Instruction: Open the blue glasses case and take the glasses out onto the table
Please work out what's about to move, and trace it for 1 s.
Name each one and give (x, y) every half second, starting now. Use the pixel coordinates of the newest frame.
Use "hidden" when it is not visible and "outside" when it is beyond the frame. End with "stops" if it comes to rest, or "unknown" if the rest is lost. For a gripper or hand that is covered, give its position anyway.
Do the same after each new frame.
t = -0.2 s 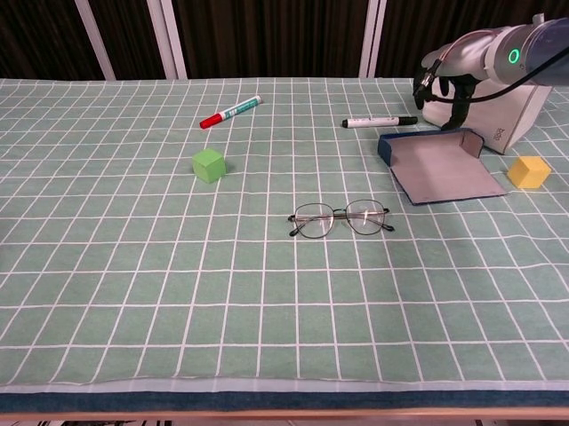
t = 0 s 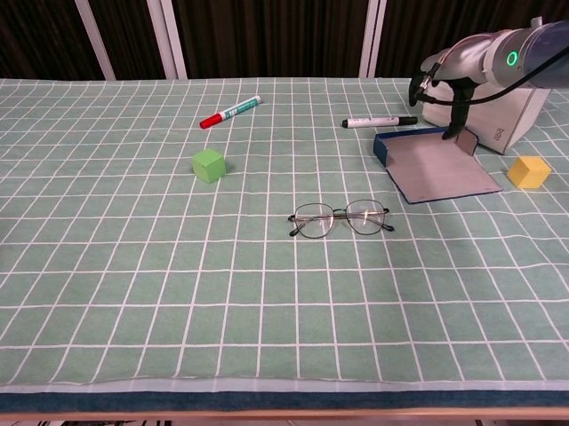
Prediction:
robot's right hand: (431, 103) (440, 75) (536, 32)

